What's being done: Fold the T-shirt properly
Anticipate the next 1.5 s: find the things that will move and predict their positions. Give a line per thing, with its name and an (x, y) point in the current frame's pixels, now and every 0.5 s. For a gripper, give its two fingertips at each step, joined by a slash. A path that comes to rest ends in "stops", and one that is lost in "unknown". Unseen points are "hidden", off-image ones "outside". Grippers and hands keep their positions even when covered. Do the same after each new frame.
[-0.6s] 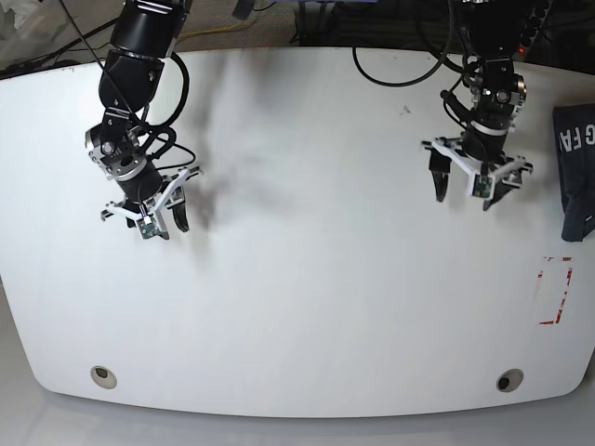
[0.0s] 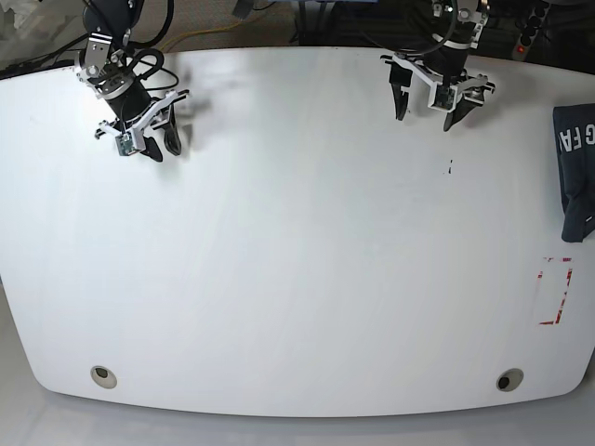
robot's left gripper: (444, 124)/(405, 115) (432, 29)/(393, 21) outside outside
robot's right gripper: (172, 160)/(157, 165) (149, 85)/(134, 88) outside outside

